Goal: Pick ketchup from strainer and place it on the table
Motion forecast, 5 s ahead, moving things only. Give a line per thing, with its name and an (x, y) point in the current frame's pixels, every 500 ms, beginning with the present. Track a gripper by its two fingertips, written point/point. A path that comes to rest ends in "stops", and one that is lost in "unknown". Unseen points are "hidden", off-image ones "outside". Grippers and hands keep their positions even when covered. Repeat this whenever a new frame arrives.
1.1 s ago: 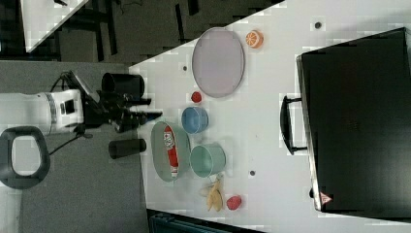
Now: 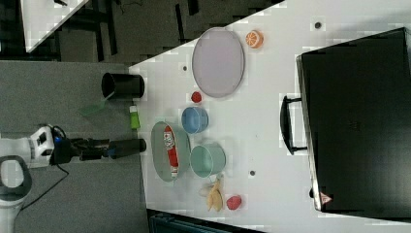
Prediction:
red ketchup bottle: (172, 150) (172, 150) (172, 150) (172, 150) (171, 150) (161, 148) (141, 142) (138, 121) (155, 99) (201, 85) (220, 92)
black robot gripper: (116, 152)/(109, 142) (128, 162)/(120, 161) (145, 159)/(138, 158) (162, 157)/(156, 155) (175, 155)/(170, 153) (169, 155)/(163, 154) (151, 149)/(144, 148) (149, 130)/(142, 129) (165, 111)/(158, 110) (210, 99)/(200, 98) (230, 104)/(219, 104)

